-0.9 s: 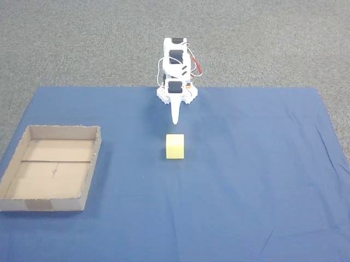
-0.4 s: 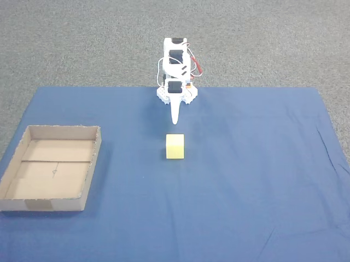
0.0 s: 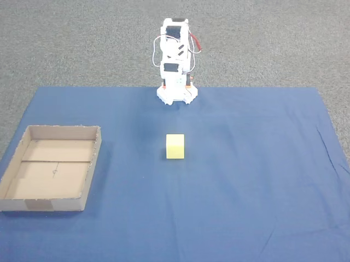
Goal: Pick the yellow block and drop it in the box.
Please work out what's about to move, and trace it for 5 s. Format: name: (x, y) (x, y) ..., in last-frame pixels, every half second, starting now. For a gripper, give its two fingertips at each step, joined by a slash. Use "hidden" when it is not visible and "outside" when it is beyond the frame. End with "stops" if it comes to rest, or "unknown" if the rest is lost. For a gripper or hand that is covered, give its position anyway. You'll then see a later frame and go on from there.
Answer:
yellow block: (175, 146) (175, 146) (176, 145) (120, 131) (64, 117) (60, 139) (47, 164) (44, 170) stops
white robot gripper: (170, 104)/(171, 102) (171, 147)/(171, 141) (177, 152)/(177, 142) (117, 135)/(123, 130) (56, 118)/(69, 117) (54, 142)/(67, 137) (94, 132)/(105, 127) (148, 122)/(152, 119) (173, 122)/(173, 119) (175, 123)/(175, 121) (176, 123)/(176, 121)

